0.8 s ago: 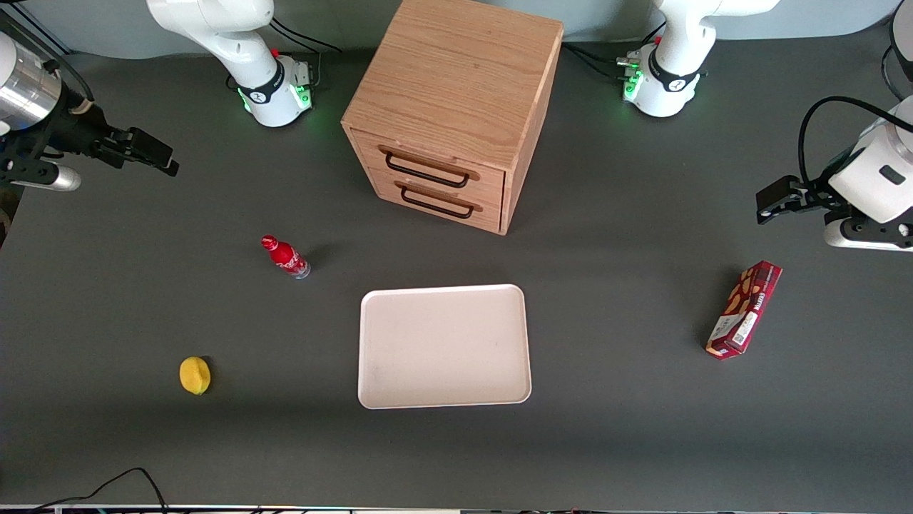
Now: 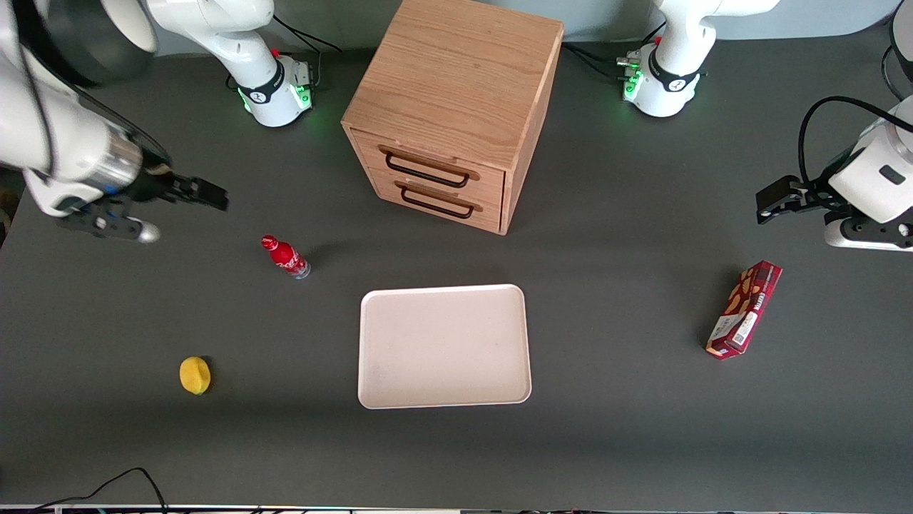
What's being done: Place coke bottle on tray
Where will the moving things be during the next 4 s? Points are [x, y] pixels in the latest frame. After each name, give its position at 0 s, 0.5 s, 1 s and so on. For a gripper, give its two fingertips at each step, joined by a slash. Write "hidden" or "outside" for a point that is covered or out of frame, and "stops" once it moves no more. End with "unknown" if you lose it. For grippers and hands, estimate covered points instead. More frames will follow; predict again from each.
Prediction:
red coke bottle: [287, 258] [287, 258] [287, 258] [280, 253] [237, 237] [301, 298] [353, 353] [372, 378] [374, 378]
gripper: [174, 195]/[221, 202] [243, 246]/[282, 252] [259, 249]/[282, 254] [259, 246]/[272, 248] [201, 224]/[216, 226] [258, 267]/[272, 274] [338, 356]/[347, 366] [351, 369]/[360, 378] [297, 329]/[334, 354]

